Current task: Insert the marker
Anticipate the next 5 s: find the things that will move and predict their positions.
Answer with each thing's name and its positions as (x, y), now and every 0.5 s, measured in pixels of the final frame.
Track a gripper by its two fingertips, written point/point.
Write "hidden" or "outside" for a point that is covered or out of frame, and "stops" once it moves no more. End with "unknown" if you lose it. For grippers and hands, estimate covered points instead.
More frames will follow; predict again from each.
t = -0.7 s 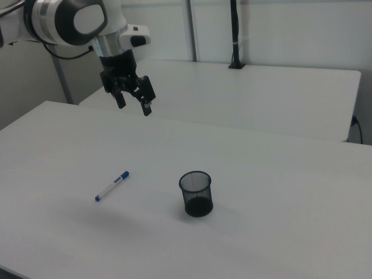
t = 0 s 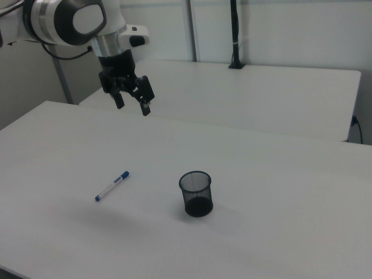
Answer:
blue and white marker: (112, 186) (112, 186) (112, 186) (112, 186) (112, 186) (112, 186) (113, 186) (114, 188) (129, 167) (146, 144) (167, 135)
gripper: (147, 114)/(124, 108) (146, 115)/(123, 109) (147, 117)/(120, 114) (140, 129)/(112, 127) (132, 144)/(109, 141) (132, 158)/(114, 154) (134, 176)/(119, 173) (131, 179)/(125, 177) (132, 167)/(130, 166) (155, 122)/(152, 121) (186, 117)/(182, 115)

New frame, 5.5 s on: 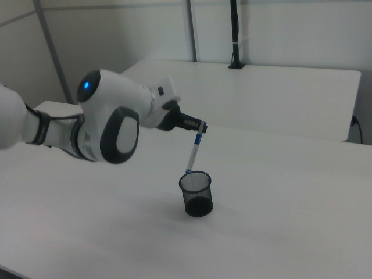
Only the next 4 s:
blue and white marker: (196, 148) (195, 159) (196, 170) (198, 181) (199, 189) stops
gripper: (205, 130)/(201, 129) (202, 144)/(198, 143) (203, 148)/(199, 147) (215, 151)/(195, 145) (220, 144)/(197, 137) (192, 126)/(172, 121) (147, 118)/(129, 110) (140, 120)/(118, 114) (141, 119)/(117, 115)

